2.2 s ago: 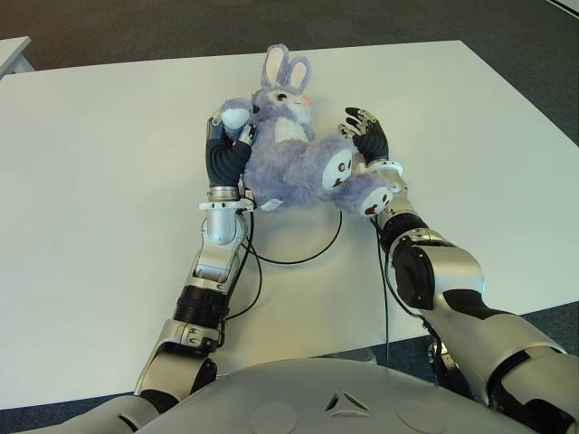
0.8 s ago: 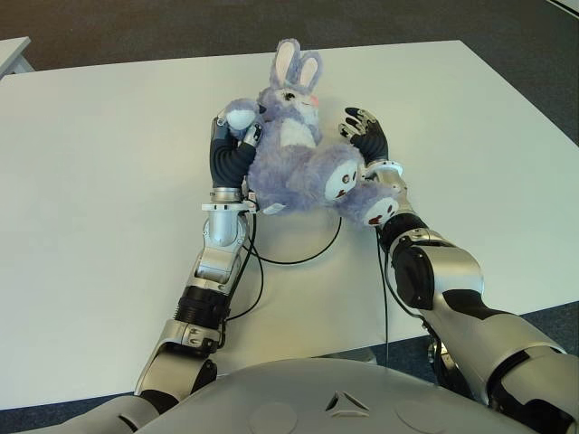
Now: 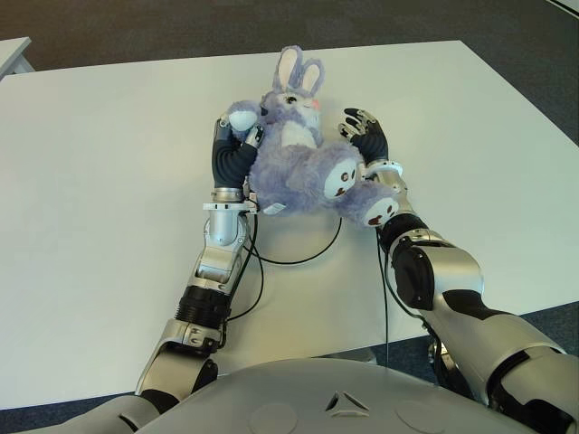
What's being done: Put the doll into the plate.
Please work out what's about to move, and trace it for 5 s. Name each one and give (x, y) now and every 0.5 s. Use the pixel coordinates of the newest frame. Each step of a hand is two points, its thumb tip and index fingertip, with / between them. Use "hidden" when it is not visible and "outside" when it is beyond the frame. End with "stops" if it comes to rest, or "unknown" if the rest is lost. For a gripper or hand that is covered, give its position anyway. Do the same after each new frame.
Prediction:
purple plush rabbit doll: (304, 155) (304, 155) (303, 154) (302, 154) (302, 154) (306, 157) (310, 161) (313, 164) (315, 167) stops
left robot hand: (261, 127)/(266, 111) (261, 128)/(266, 113) (260, 128)/(265, 113) (259, 128)/(264, 114) (259, 128)/(264, 115) (265, 132)/(270, 119) (272, 137)/(277, 125) (278, 141)/(282, 130) (280, 146)/(285, 135) stops

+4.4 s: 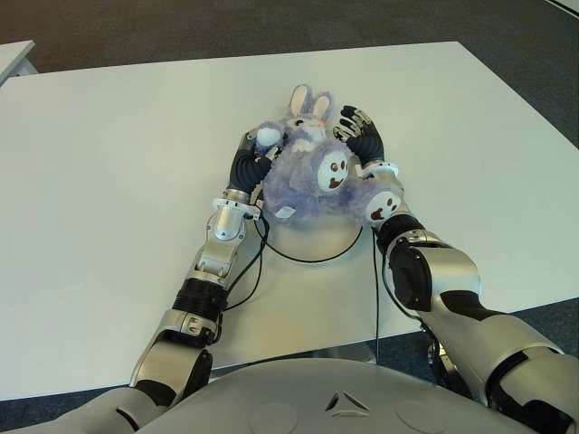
left robot hand: (280, 146)/(286, 136) (280, 147)/(286, 136) (279, 147)/(286, 135) (283, 146)/(279, 124) (289, 143)/(270, 108) (289, 142)/(268, 104) (288, 143)/(267, 102) (287, 143)/(266, 101) (269, 142)/(249, 99) (251, 140)/(230, 96) (234, 137)/(212, 94)

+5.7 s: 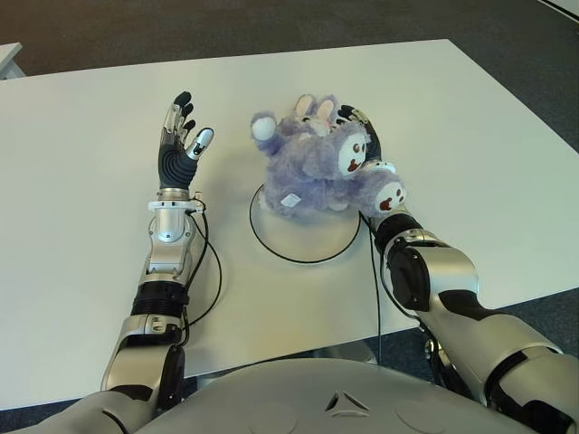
left robot hand: (211, 130)/(188, 93) (201, 125)/(179, 98) (197, 118)/(175, 99) (198, 119)/(178, 106) (200, 120)/(179, 108) (203, 120)/(181, 108) (204, 120)/(183, 109) (204, 119)/(184, 110) (201, 119)/(182, 111) (199, 117)/(179, 111) (193, 115)/(170, 110)

